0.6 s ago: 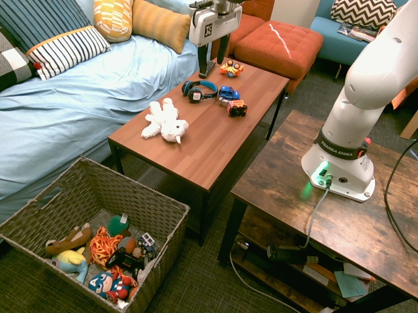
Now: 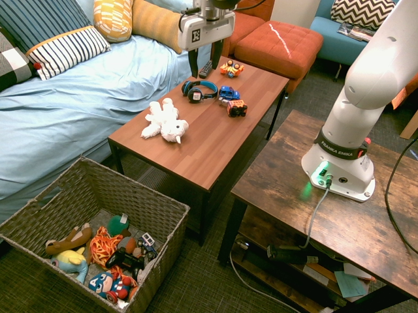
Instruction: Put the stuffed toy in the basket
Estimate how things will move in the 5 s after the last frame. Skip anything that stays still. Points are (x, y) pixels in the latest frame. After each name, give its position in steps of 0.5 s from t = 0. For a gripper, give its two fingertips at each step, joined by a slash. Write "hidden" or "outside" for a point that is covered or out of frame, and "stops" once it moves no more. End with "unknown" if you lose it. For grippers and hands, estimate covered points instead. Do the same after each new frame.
white stuffed unicorn: (165, 122) (165, 122) (165, 122) (165, 122) (165, 122) (166, 124) (164, 122) (143, 119) (108, 133) (100, 165) (94, 193)
gripper: (213, 69)/(196, 76) (192, 88)/(173, 95) (184, 106)/(166, 114) (183, 117)/(165, 126) (181, 121)/(164, 130) (180, 124)/(167, 131) (176, 126)/(170, 129) (156, 109)/(153, 110) (121, 123)/(118, 125) (109, 165)/(106, 167) (104, 191)/(101, 193)

